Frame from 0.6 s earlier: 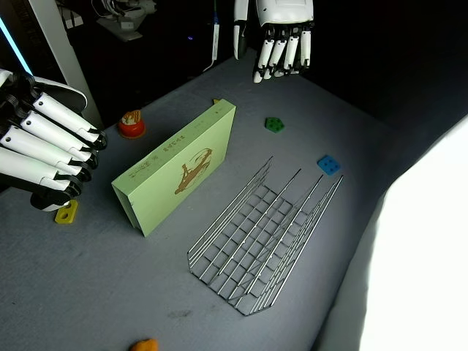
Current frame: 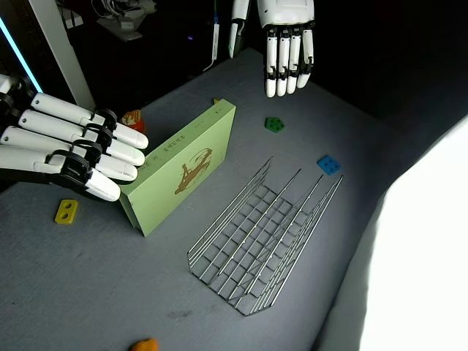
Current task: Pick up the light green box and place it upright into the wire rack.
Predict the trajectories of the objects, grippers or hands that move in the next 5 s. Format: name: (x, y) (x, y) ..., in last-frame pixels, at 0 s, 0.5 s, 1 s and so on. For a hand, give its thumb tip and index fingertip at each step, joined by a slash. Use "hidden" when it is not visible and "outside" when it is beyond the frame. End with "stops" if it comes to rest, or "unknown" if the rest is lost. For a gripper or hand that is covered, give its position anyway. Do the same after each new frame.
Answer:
light green box: (177, 167) (177, 167) (177, 167) (177, 167) (177, 167) (177, 167) (171, 165) (173, 156) (192, 140) (214, 146) (227, 157)
left robot hand: (77, 121)/(145, 142) (120, 111)/(187, 125) (162, 100)/(230, 108) (175, 115)/(244, 134) (178, 115)/(245, 144) (185, 115)/(241, 148) (182, 128)/(214, 149) (184, 119)/(214, 139) (202, 97)/(235, 118) (224, 103)/(256, 121) (235, 119)/(266, 134)

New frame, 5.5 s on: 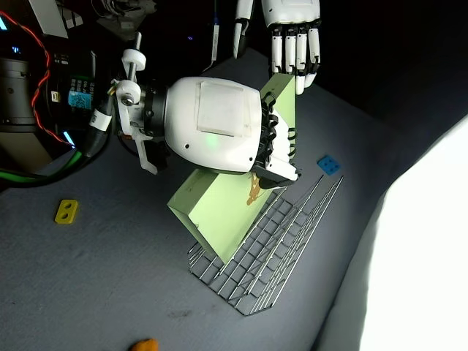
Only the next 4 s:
light green box: (239, 167) (246, 185) (247, 192) (247, 195) (248, 196) (252, 202) stops
left robot hand: (246, 134)/(276, 148) (254, 154)/(284, 164) (255, 165)/(283, 174) (256, 170)/(282, 181) (256, 169)/(283, 178) (257, 171)/(286, 178) (264, 151)/(307, 165) (235, 135)/(289, 166) (179, 139)/(229, 197)

